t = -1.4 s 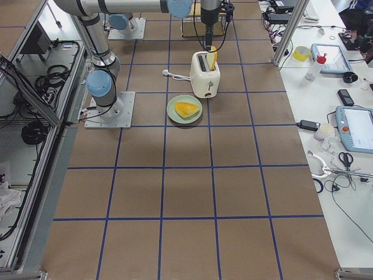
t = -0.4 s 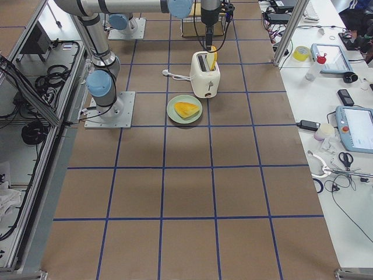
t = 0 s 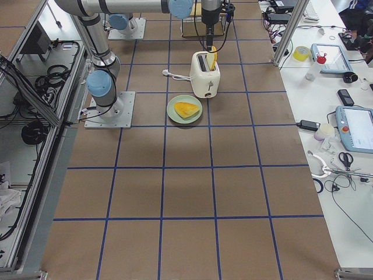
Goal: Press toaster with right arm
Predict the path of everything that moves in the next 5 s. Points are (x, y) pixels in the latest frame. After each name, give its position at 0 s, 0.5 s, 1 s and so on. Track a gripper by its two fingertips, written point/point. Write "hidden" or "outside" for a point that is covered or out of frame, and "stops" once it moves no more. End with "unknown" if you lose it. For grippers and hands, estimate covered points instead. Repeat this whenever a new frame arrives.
robot gripper: (209, 50)/(209, 49) (210, 52)/(210, 51) (212, 55)/(212, 54) (213, 59)/(213, 57) (215, 69)/(215, 68) (216, 79)/(216, 78) (216, 83)/(216, 82) (214, 85)/(214, 84) (213, 86)/(213, 85) (212, 87)/(212, 86) (211, 89)/(211, 88)

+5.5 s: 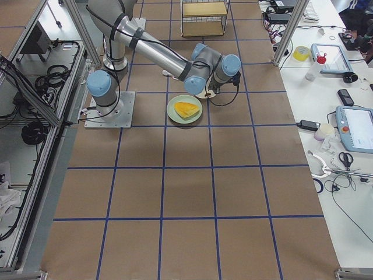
robot gripper: (210, 90)/(210, 89) (209, 92)/(209, 91) (209, 94)/(209, 92) (209, 93)/(209, 92) (210, 90)/(210, 89) (211, 87)/(211, 86) (213, 79)/(213, 76) (213, 66)/(213, 62) (210, 51)/(210, 47) (211, 48)/(211, 43) (214, 46)/(214, 41)

